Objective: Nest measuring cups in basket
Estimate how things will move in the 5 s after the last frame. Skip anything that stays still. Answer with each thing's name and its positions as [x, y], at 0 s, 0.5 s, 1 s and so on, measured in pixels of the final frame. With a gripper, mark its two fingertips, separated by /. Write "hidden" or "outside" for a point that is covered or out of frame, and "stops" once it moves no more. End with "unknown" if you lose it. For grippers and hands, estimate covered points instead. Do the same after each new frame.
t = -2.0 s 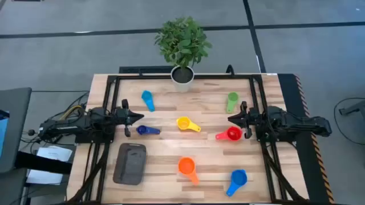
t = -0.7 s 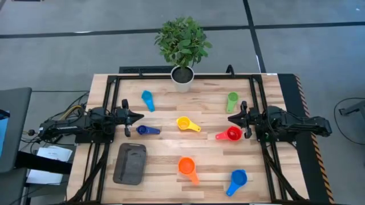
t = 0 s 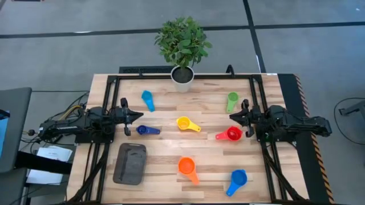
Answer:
robot's left gripper: [143, 114]/[143, 114] [143, 110]/[143, 110] [141, 106]/[141, 106] [139, 102]/[139, 102] [140, 102]/[141, 103] [150, 105]/[150, 107] [169, 110]/[170, 114] [197, 116]/[199, 121] [219, 122]/[220, 128] [231, 120]/[233, 125] [231, 120]/[233, 125]
robot's right gripper: [230, 116]/[230, 114] [240, 98]/[240, 96] [231, 106]/[231, 105] [229, 106]/[229, 105] [227, 106]/[228, 105] [226, 107]/[227, 106] [222, 111]/[223, 109] [227, 108]/[230, 105] [229, 116]/[233, 113] [234, 115]/[238, 112] [235, 114]/[239, 111]

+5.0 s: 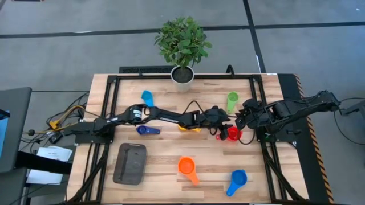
red measuring cup: [230, 134] [230, 134] [230, 134] [228, 135] [227, 136] [230, 140] [230, 140] [227, 139] [223, 134] [218, 130] hidden
robot's left gripper: [231, 120]/[233, 125] [230, 125]/[232, 130] [228, 125]/[229, 129] [229, 129]/[229, 129] [225, 130]/[225, 130] [229, 127]/[230, 129] [230, 129]/[231, 135] [229, 130]/[230, 132] [228, 129]/[228, 129] [220, 123]/[220, 123] [210, 124]/[210, 124]

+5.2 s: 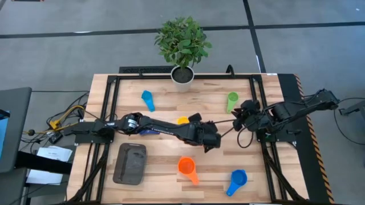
red measuring cup: hidden hidden [196, 126] [195, 127] [196, 126] [199, 130] hidden hidden [181, 131] [189, 142] [203, 155]
robot's left gripper: [205, 129]/[205, 129] [195, 130]/[195, 130] [193, 125]/[193, 125] [194, 126]/[194, 126] [198, 124]/[198, 124] [202, 129]/[202, 129] [208, 138]/[208, 138] [197, 132]/[197, 132] [181, 130]/[181, 130] [188, 134]/[188, 134] [209, 157]/[209, 157]
robot's right gripper: [233, 110]/[236, 108] [223, 114]/[226, 111] [223, 108]/[225, 105] [220, 111]/[221, 109] [215, 115]/[215, 114] [219, 115]/[220, 114] [228, 108]/[229, 107] [239, 98]/[240, 97] [247, 94]/[248, 94] [241, 107]/[241, 106] [240, 111]/[241, 110]

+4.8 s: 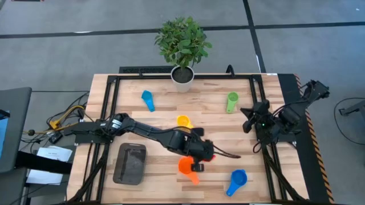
red measuring cup: [204, 154] [202, 157] [199, 159] [190, 162] [185, 166] stops
robot's left gripper: [207, 151]/[207, 151] [210, 166]/[210, 166] [199, 146]/[199, 146] [185, 150]/[185, 150] [181, 160]/[181, 160] [180, 159]/[182, 161] [171, 170]/[171, 176] [172, 182]/[172, 183] [178, 184]/[178, 184] [185, 183]/[185, 183] [189, 177]/[189, 177]
robot's right gripper: [240, 109]/[241, 108] [240, 114]/[240, 113] [239, 113]/[240, 113] [239, 110]/[240, 109] [239, 110]/[240, 109] [239, 110]/[240, 109] [231, 121]/[231, 121] [213, 148]/[213, 148] [203, 162]/[203, 162] [198, 171]/[198, 170] [195, 171]/[195, 171]

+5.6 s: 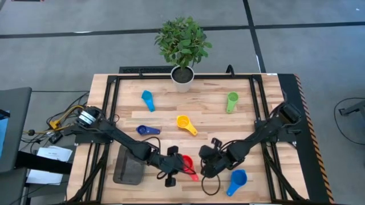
large blue measuring cup: [237, 181] [237, 181] [237, 181] [237, 181] [237, 181] [237, 181] [237, 181] [238, 181] [238, 180] [221, 162] [206, 158]
robot's left gripper: [184, 171]/[184, 171] [180, 161]/[180, 161] [177, 144]/[177, 144] [178, 121]/[178, 122] [192, 128]/[193, 132] [199, 132]/[200, 138] [199, 132]/[200, 138] [198, 133]/[199, 138] [198, 133]/[199, 138] [194, 134]/[194, 140] [171, 124]/[174, 130]
robot's right gripper: [201, 157]/[202, 156] [223, 138]/[224, 136] [233, 136]/[235, 135] [233, 131]/[235, 129] [240, 146]/[241, 145] [241, 165]/[244, 162] [246, 178]/[251, 173] [245, 175]/[248, 173] [243, 170]/[243, 169] [225, 152]/[225, 152] [199, 143]/[199, 143]

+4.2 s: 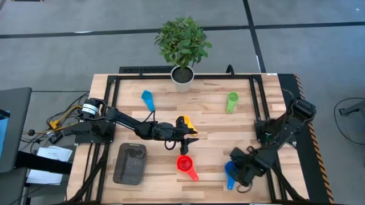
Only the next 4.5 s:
large blue measuring cup: [232, 173] [213, 155] [201, 159] [189, 163] [189, 165] stops
robot's left gripper: [198, 133]/[199, 139] [185, 131]/[186, 136] [168, 124]/[170, 129] [166, 124]/[169, 129] [165, 123]/[168, 128] [164, 124]/[167, 129] [165, 135]/[167, 141] [165, 159]/[165, 164] [169, 167]/[169, 169] [171, 168]/[171, 171]
robot's right gripper: [235, 162]/[236, 162] [215, 145]/[215, 145] [192, 148]/[192, 148] [186, 154]/[186, 154] [186, 157]/[186, 155] [188, 155]/[188, 149] [201, 151]/[202, 146] [201, 161]/[202, 160] [196, 169]/[196, 168] [199, 169]/[199, 169]

